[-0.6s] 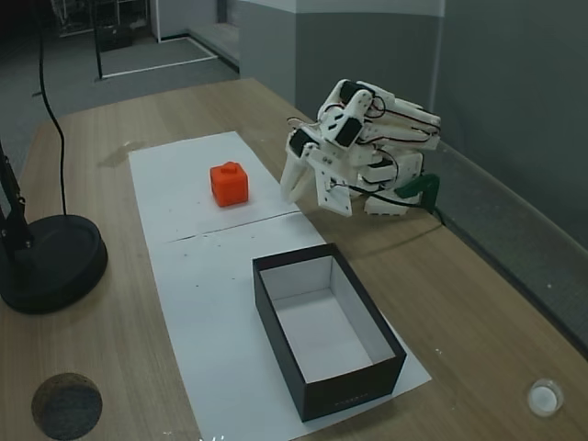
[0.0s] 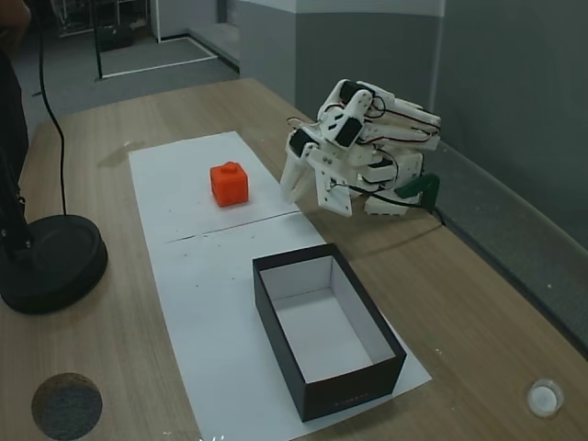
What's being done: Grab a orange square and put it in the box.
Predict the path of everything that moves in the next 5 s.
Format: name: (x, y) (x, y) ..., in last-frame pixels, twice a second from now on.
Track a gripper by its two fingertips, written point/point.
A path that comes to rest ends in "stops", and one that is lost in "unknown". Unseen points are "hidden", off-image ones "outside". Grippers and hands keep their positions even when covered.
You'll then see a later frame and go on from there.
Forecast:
orange cube: (229, 184) (229, 184) (229, 184) (229, 184) (230, 184) (239, 165) (276, 111) (329, 208) (325, 292) (312, 335) (314, 335)
white robot gripper: (285, 199)/(292, 202) (256, 174)/(281, 183) (226, 150)/(269, 165) (202, 139)/(256, 156) (200, 176)/(240, 181) (219, 164)/(250, 162) (254, 108)/(294, 102) (313, 223)/(331, 202) (306, 300)/(329, 269) (287, 324)/(323, 287) outside

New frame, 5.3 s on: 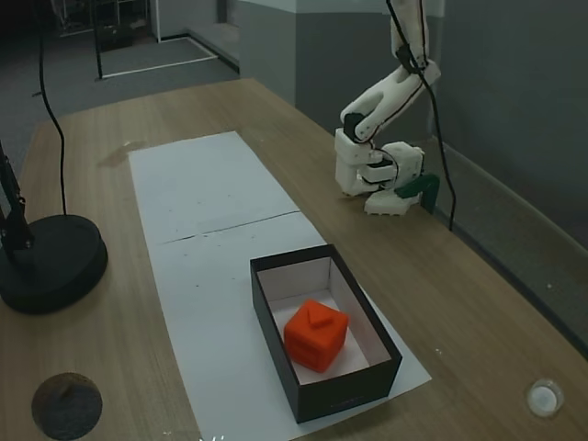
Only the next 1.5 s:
white robot gripper: outside (321, 11)/(321, 18) (296, 52)/(296, 58) (255, 108)/(256, 115)

